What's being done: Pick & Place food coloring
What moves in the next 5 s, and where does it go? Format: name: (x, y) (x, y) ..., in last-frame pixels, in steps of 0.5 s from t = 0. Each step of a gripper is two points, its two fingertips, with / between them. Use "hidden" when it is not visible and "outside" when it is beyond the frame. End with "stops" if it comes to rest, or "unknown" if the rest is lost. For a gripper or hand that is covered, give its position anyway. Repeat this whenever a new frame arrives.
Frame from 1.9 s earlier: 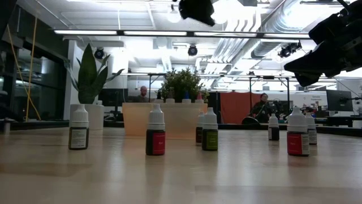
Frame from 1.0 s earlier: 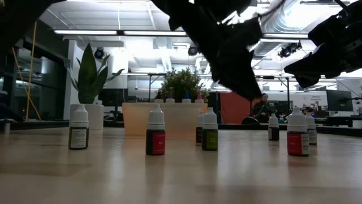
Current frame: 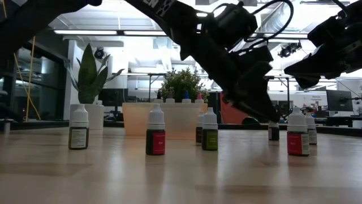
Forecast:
small dark food coloring bottle with white cap: (274, 127) (274, 127) (274, 127) (274, 127) (274, 127) (274, 123) (267, 100) (254, 73) (219, 61) (182, 66) (158, 90)
robot's left gripper: (268, 122)/(278, 122) (270, 122)/(279, 122) (273, 120)/(280, 119) (273, 123)/(280, 122) (273, 123)/(280, 122) (277, 123)/(279, 123) (267, 108)/(268, 108) (256, 69)/(257, 68) (223, 56)/(224, 56) (186, 57)/(188, 56) (160, 88)/(162, 88)

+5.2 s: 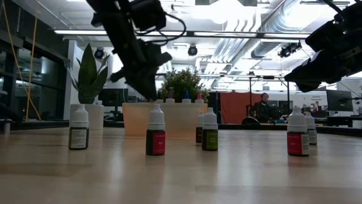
robot's left gripper: (154, 99)/(156, 99) (154, 108)/(156, 108) (156, 117)/(159, 117) (157, 116)/(159, 116) (157, 116)/(160, 117) (156, 116)/(164, 116) (163, 90)/(170, 89) (201, 27)/(206, 20) outside (266, 8)/outside (275, 67)/(281, 61)

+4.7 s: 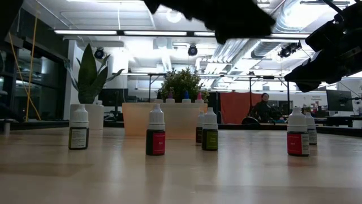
white-labeled food coloring bottle: (310, 129) (310, 129) (310, 129) (310, 129) (310, 129) (310, 129) (310, 129) (310, 129) (311, 129) (306, 125) (299, 82)
robot's left gripper: (272, 32)/(276, 23) (290, 72)/(298, 67) (302, 96)/(313, 95) (299, 116)/(310, 117) (302, 121)/(313, 122) (307, 125)/(319, 126) (308, 125)/(319, 126) (310, 123)/(322, 123) (312, 123)/(319, 123) (311, 124)/(314, 124) (303, 78)/(305, 77)

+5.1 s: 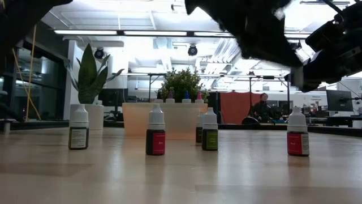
white-labeled food coloring bottle: (297, 71) (262, 39) (223, 24) (180, 62) (169, 79) (164, 94) hidden hidden hidden hidden hidden
robot's left gripper: (299, 68)/(301, 67) (267, 31)/(268, 30) (226, 21)/(226, 18) (184, 59)/(185, 57) (170, 76)/(172, 75) (163, 90)/(165, 90) (169, 104)/(172, 104) (182, 113)/(184, 113) (182, 114)/(186, 114) (183, 118)/(187, 118) (187, 118)/(191, 118)

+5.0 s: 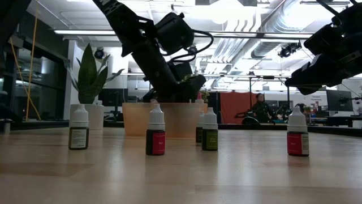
robot's left gripper: (187, 118)/(191, 118) (184, 114)/(192, 115) (191, 82)/(200, 80) outside outside outside outside (349, 23)/outside outside outside outside

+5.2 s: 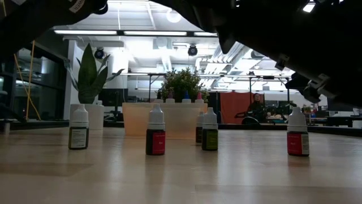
small food coloring dropper bottle: hidden hidden hidden hidden hidden hidden hidden hidden hidden (312, 36) (256, 46)
robot's left gripper: outside outside outside outside outside outside outside outside outside (305, 37)/(310, 33) (252, 43)/(256, 40)

